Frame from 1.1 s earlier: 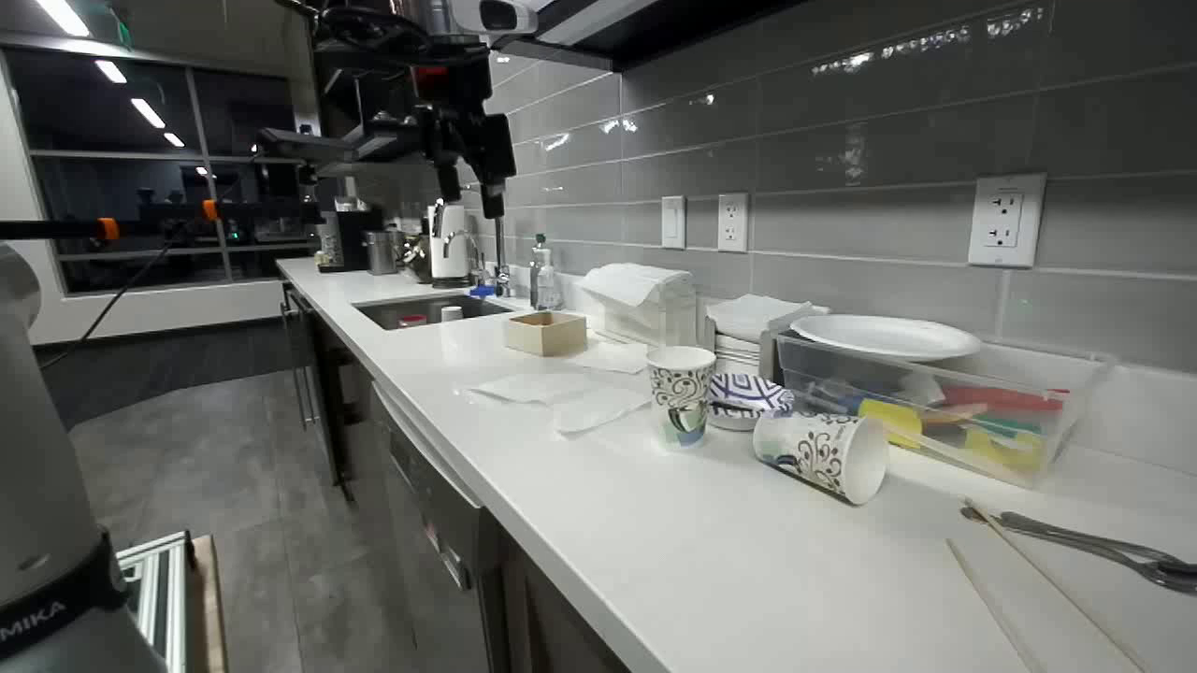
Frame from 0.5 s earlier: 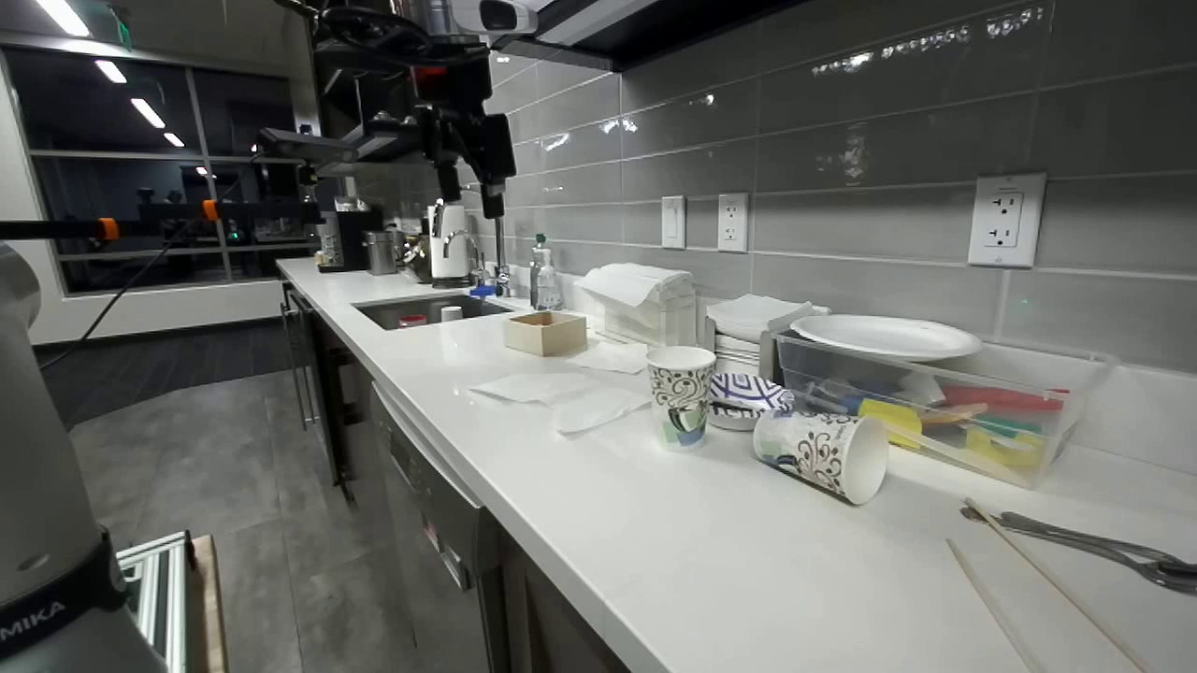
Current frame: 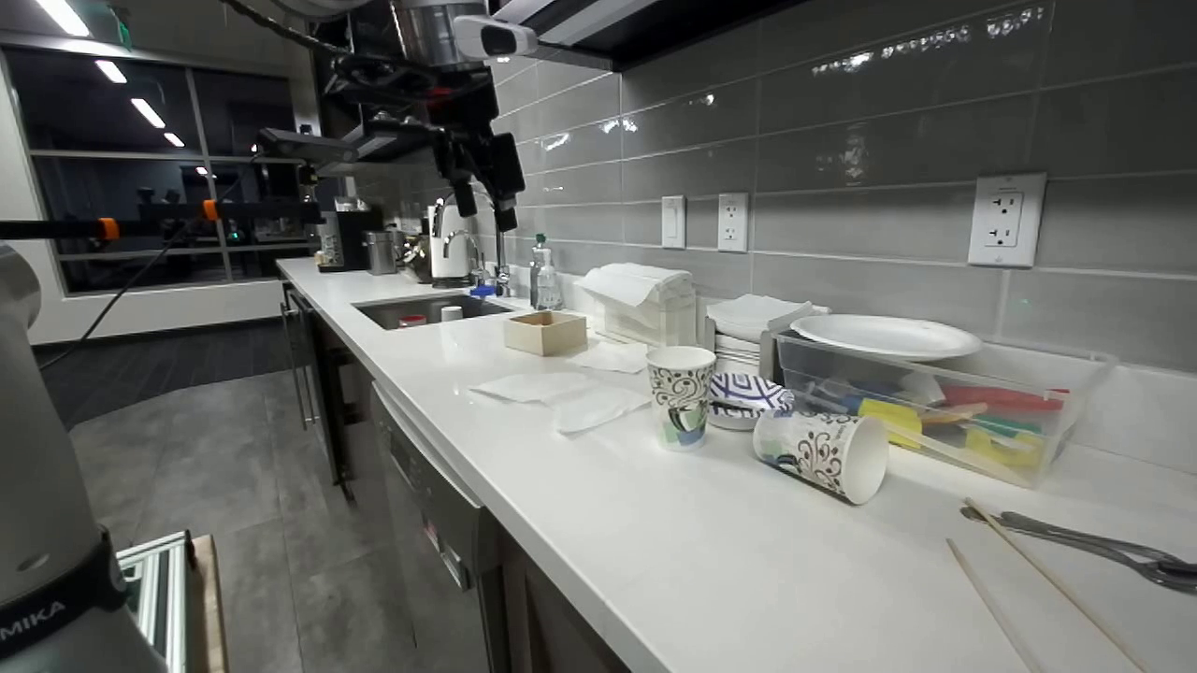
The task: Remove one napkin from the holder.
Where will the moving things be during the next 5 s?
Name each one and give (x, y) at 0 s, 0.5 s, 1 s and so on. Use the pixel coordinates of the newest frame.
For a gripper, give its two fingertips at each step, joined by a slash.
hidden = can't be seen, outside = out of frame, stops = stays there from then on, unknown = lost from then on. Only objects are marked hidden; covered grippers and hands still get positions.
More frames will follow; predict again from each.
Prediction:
white paper napkin: (621, 282) (621, 282) (621, 282) (621, 282) (621, 282) (621, 282) (621, 282) (621, 282) (623, 284) (612, 294) (576, 304)
gripper: (509, 230)/(471, 217) (538, 290)/(512, 273) (579, 307)/(568, 280) (597, 304)/(602, 272) (598, 309)/(609, 274) (600, 306)/(611, 272) (610, 317)/(624, 282) (616, 315)/(624, 296) (626, 305)/(626, 305) (627, 303)/(627, 303) (584, 289)/(584, 289)

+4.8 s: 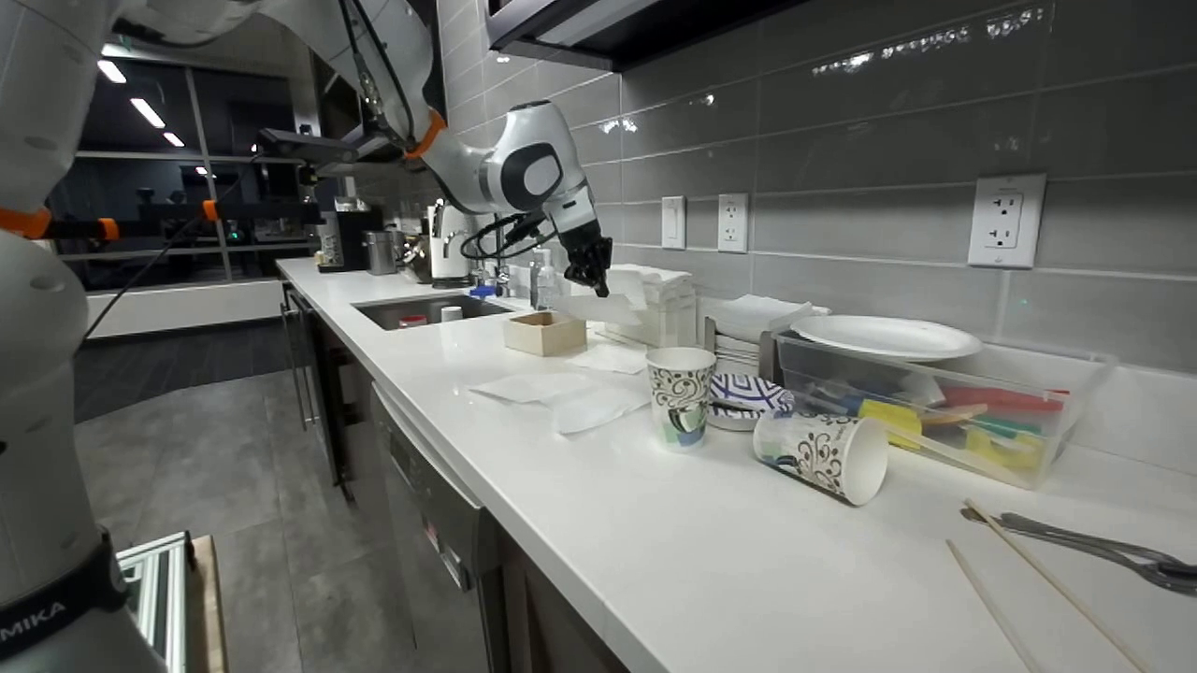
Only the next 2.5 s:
white paper napkin: (595, 305) (547, 303) (539, 329) (534, 357) (523, 398) (523, 404)
gripper: (603, 294)/(603, 293) (564, 281)/(565, 281) (561, 264)/(561, 265) (569, 319)/(570, 319) (568, 329)/(585, 334) (550, 270)/(576, 273)

